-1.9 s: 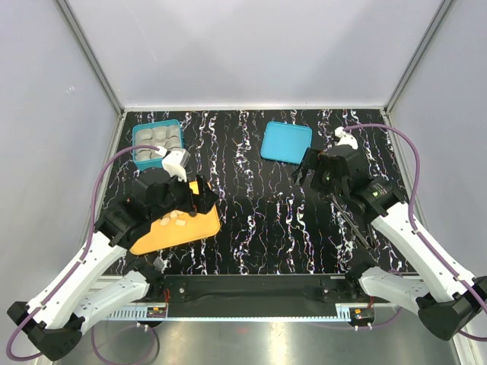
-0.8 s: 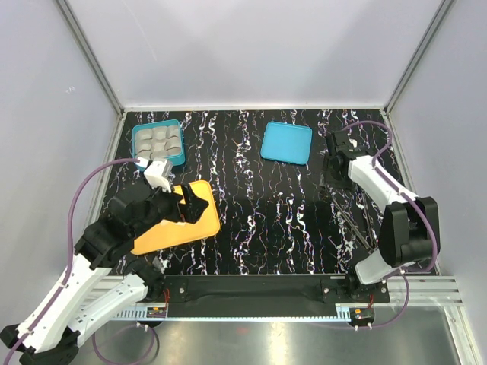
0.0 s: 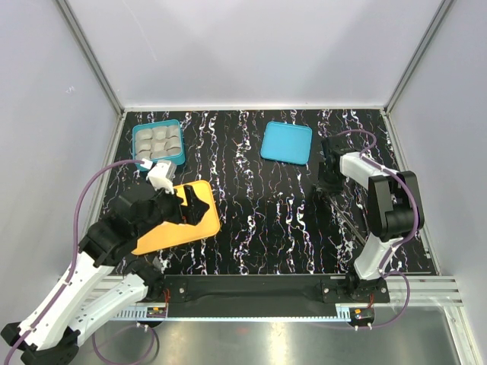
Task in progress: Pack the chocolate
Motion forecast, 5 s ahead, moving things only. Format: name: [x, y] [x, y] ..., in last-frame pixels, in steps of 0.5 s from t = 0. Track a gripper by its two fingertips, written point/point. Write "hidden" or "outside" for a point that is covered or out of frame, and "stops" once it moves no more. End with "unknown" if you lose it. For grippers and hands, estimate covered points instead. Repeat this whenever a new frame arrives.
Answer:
metal tongs: [355, 217] [316, 220] [279, 220] [279, 220] [279, 220] [279, 220] [279, 220] [279, 220] [279, 220] [277, 221] [270, 212]
robot's left gripper: [184, 200]/[209, 205] [184, 200]/[209, 205] [177, 198]/[202, 203] [170, 198]/[196, 202] [169, 201]/[196, 204] [172, 201]/[198, 204] [172, 201]/[198, 204] [173, 201]/[199, 204] [172, 202]/[198, 205] [171, 202]/[197, 205] [175, 201]/[200, 203]
robot's right gripper: [320, 195]/[327, 196] [300, 193]/[300, 193] [253, 200]/[253, 200] [245, 203]/[261, 198] [263, 206]/[287, 203] [274, 223]/[298, 221] [274, 229]/[297, 227] [271, 235]/[294, 231] [272, 234]/[294, 230] [274, 234]/[290, 231] [266, 215]/[281, 211]

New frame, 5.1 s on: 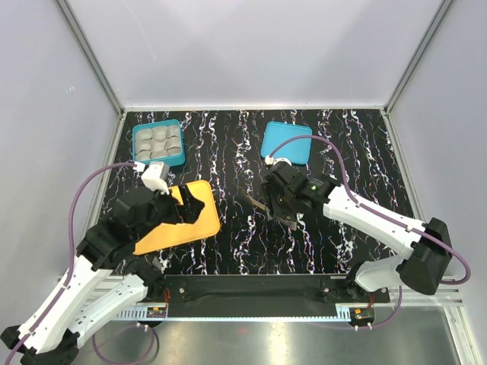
metal tongs: [267, 209] [264, 206] [239, 207] [220, 214] [216, 219] [217, 219] [216, 218] [216, 218] [212, 205] [199, 159] [193, 164]
round dark chocolate: hidden hidden [193, 212] [193, 212] [192, 210] [191, 208] [190, 208] [189, 207] [186, 191] [172, 140] [169, 149]
robot's left gripper: [178, 201]/[204, 203] [180, 197]/[206, 200] [151, 184]/[177, 175] [147, 187]/[170, 174] [151, 187]/[174, 174] [151, 187]/[174, 174] [152, 188]/[175, 176] [153, 188]/[175, 176] [149, 181]/[173, 169] [142, 167]/[165, 154] [144, 172]/[167, 159]
robot's right gripper: [267, 215]/[281, 212] [265, 213]/[275, 210] [241, 204]/[249, 199] [223, 223]/[230, 215] [221, 229]/[229, 220] [222, 227]/[229, 219] [221, 226]/[228, 218] [221, 226]/[227, 220] [216, 217]/[221, 211] [198, 161]/[204, 157] [196, 173]/[201, 169]

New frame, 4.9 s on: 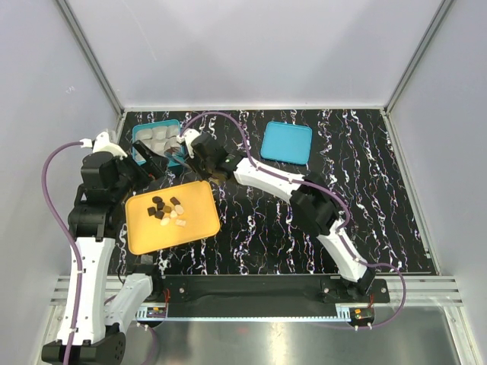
metal tongs: [193, 164] [193, 164] [193, 163] [193, 162] [194, 160] [194, 160] [196, 166] [205, 198] [208, 221] [210, 229] [209, 227]
robot's left gripper: [143, 172]/[167, 159] [143, 172]/[167, 159] [143, 172]/[167, 159] [143, 172]/[167, 159] [143, 172]/[167, 159] [143, 172]/[167, 159] [143, 172]/[167, 159] [142, 177]/[166, 165] [141, 181]/[166, 168] stops
robot's right gripper: [196, 173]/[201, 168] [195, 171]/[200, 167] [196, 171]/[201, 167] [196, 170]/[201, 165] [196, 168]/[203, 163] [196, 168]/[203, 163] [199, 166]/[205, 161] [208, 199]/[213, 193] [212, 231]/[216, 224] [214, 236]/[219, 228] [215, 235]/[218, 229]

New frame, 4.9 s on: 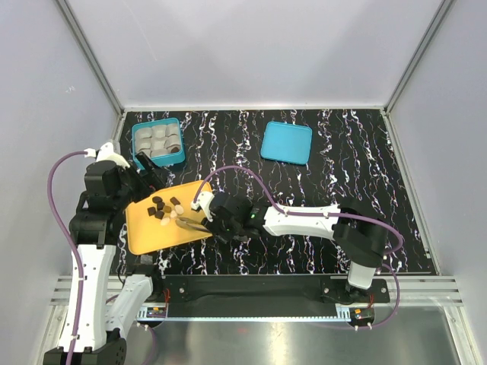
metal tongs: [210, 229] [200, 215] [192, 195] [185, 174] [180, 162] [180, 162] [181, 163] [181, 164] [181, 164] [185, 163] [198, 177]
rectangular white chocolate: [180, 221] [172, 206] [165, 184] [159, 163] [155, 149] [157, 148] [157, 148] [157, 148] [158, 151] stops
robot's left gripper: [143, 184]/[167, 172] [142, 183]/[166, 170] [140, 174]/[164, 160] stops
robot's right gripper: [215, 235]/[218, 230] [207, 221]/[210, 216] [188, 163]/[192, 159] [181, 168]/[185, 165] [181, 169]/[184, 165] [183, 167]/[186, 163] [185, 172]/[189, 168] [184, 172]/[189, 167] [184, 171]/[189, 166] [188, 170]/[193, 165] [201, 182]/[206, 176]

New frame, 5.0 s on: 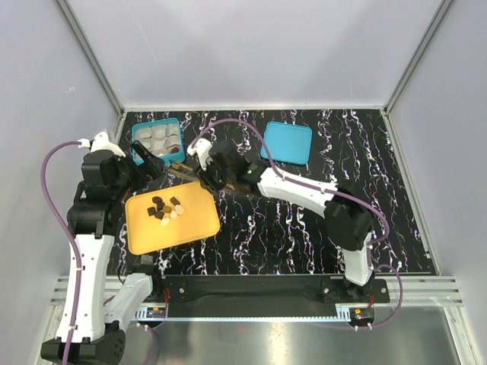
metal tongs: [199, 179] [207, 210] [206, 217] [207, 217] [206, 217] [204, 215] [199, 208] [169, 172] [168, 163] [164, 165] [162, 165]
oval white chocolate: [179, 209] [179, 209] [179, 209] [179, 209] [178, 209] [176, 206] [173, 198] [142, 155] [142, 147] [138, 149] [136, 150]
robot's left gripper: [138, 174]/[162, 160] [138, 176]/[163, 162] [138, 177]/[163, 163] [139, 177]/[163, 163] [140, 177]/[164, 163] [140, 177]/[164, 163] [140, 168]/[163, 153] [117, 140]/[136, 118] [113, 135]/[128, 111] [115, 141]/[129, 116] [115, 144]/[130, 120]
robot's right gripper: [202, 186]/[208, 179] [210, 218]/[215, 208] [212, 225]/[217, 215] [216, 227]/[220, 218] [212, 224]/[216, 215] [214, 223]/[216, 218] [208, 215]/[211, 210] [178, 181]/[181, 176] [175, 171]/[178, 167] [169, 173]/[172, 169] [169, 172]/[172, 168]

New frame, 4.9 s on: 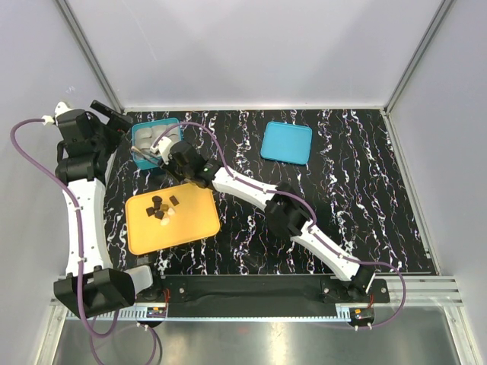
metal tongs: [162, 165] [164, 166] [164, 167] [168, 167] [187, 161] [197, 194] [201, 212] [199, 214] [196, 213] [196, 212] [196, 192]
rectangular brown chocolate: [174, 200] [174, 200] [174, 200] [174, 200] [174, 200] [174, 200] [174, 200] [174, 200] [172, 199] [173, 198] [174, 177]
robot's left gripper: [114, 141]/[129, 118] [116, 146]/[131, 123] [116, 146]/[131, 123] [114, 146]/[131, 123] [114, 153]/[132, 131] [134, 173]/[154, 156] [143, 181]/[163, 165] [140, 181]/[160, 166] [138, 182]/[158, 165] [138, 184]/[157, 167] [125, 165]/[145, 146]
robot's right gripper: [168, 172]/[172, 168] [170, 174]/[174, 168] [170, 174]/[174, 168] [174, 174]/[178, 169] [190, 168]/[194, 163] [204, 206]/[210, 199] [205, 220]/[211, 212] [202, 223]/[208, 215] [198, 221]/[203, 215] [199, 219]/[203, 214] [199, 205]/[202, 200]

